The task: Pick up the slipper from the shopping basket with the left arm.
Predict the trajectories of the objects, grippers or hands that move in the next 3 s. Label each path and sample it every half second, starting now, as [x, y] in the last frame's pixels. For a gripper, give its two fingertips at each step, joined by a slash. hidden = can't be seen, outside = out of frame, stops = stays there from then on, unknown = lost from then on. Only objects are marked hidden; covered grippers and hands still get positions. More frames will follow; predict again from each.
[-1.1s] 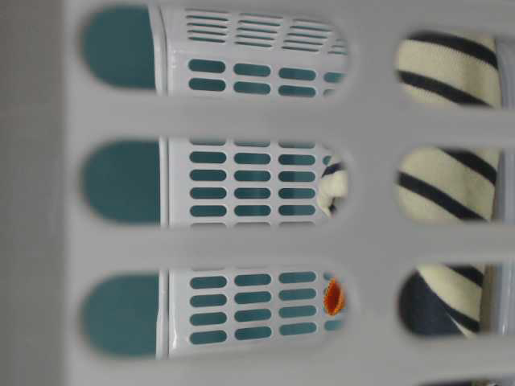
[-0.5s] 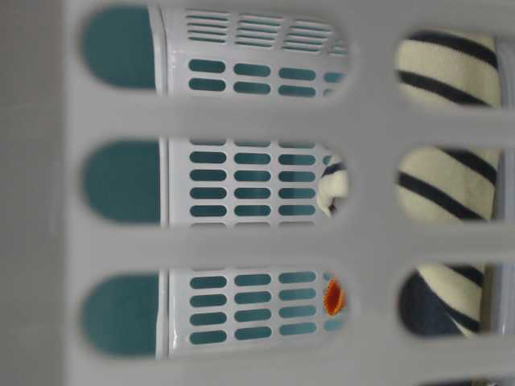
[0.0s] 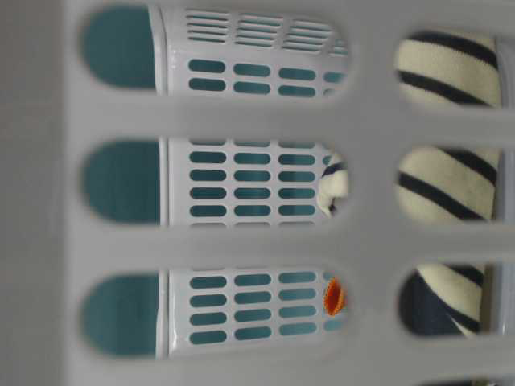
cream and navy striped slipper: [422, 188] [422, 188] [424, 187] [429, 185] [434, 184] [251, 179] hidden
black robot gripper: outside [310, 121]/[328, 135] [330, 133]/[344, 147] [363, 154]/[371, 167] [397, 174]/[398, 187] [213, 172]/[213, 186] outside

